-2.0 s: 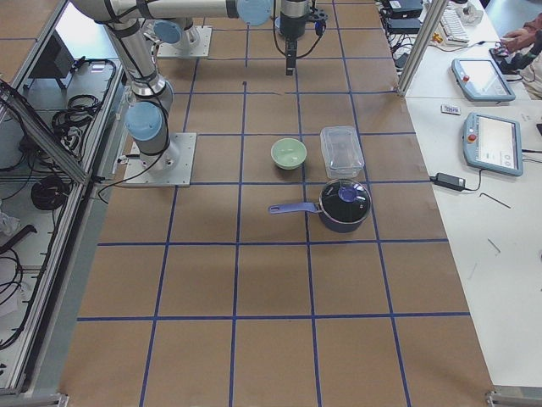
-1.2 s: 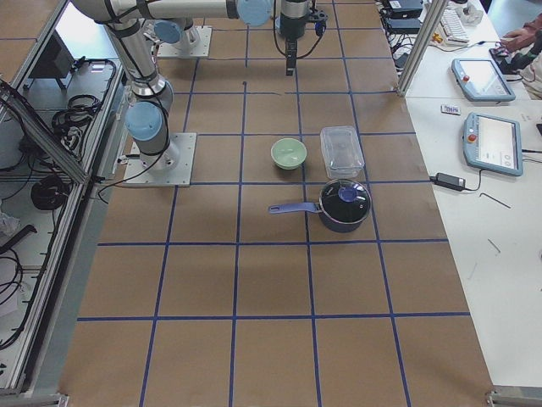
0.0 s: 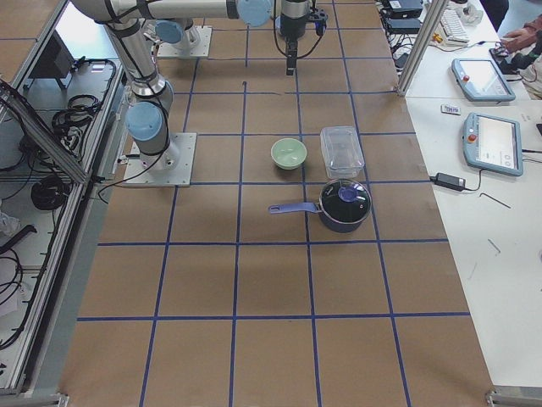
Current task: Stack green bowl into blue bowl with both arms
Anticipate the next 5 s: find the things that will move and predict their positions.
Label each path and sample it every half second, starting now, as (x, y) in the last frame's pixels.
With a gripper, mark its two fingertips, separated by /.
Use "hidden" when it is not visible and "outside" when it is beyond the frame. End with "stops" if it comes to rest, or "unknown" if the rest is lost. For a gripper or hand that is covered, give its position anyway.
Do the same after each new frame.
robot's left gripper: outside outside/(289, 11) (288, 18)/(288, 28) (287, 28)/(287, 36) (287, 34)/(287, 34) (293, 33)/(293, 33) (306, 40)/(306, 40) (306, 64)/(307, 65) (296, 87)/(296, 88) (296, 84)/(297, 90) (304, 52)/(308, 62)
robot's right gripper: (289, 58)/(290, 75) (289, 58)/(290, 75) (289, 58)/(290, 75) (289, 58)/(290, 75) (289, 58)/(290, 75) (288, 60)/(289, 77) (288, 67)/(288, 83) (299, 86)/(299, 102) (301, 120)/(300, 136) (299, 135)/(299, 151) (299, 137)/(299, 153)

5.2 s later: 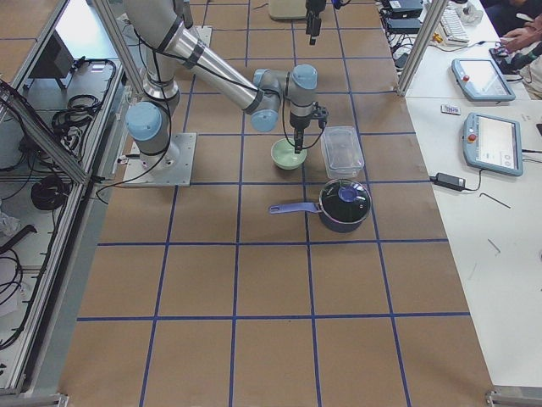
green bowl: (289, 153) (293, 156) (297, 156) (301, 142) (308, 115) (310, 95) (304, 87) (299, 80) (297, 81) stops
robot's left gripper: (306, 32)/(310, 43) (293, 0)/(296, 10) outside/(291, 4) outside stops
robot's right gripper: (298, 137)/(298, 153) (296, 143)/(296, 152) (297, 145)/(297, 146) (299, 138)/(299, 139) (308, 110)/(308, 111) (309, 81)/(309, 82) (301, 72)/(301, 72) (298, 70)/(298, 71) (296, 71)/(296, 72) (299, 69)/(299, 71) (307, 59)/(307, 72)

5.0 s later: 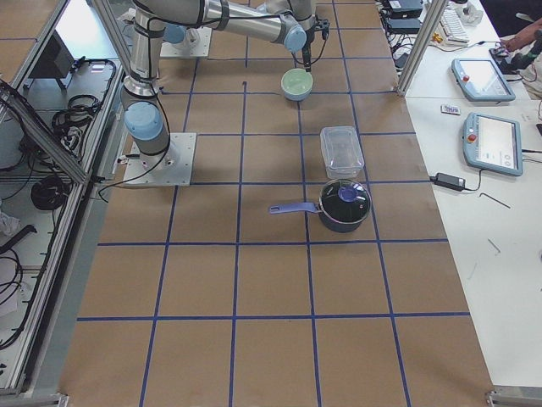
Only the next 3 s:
robot's right gripper: (308, 59)/(308, 72) (311, 61)/(309, 77) (299, 59)/(297, 75) (291, 61)/(290, 77) stops

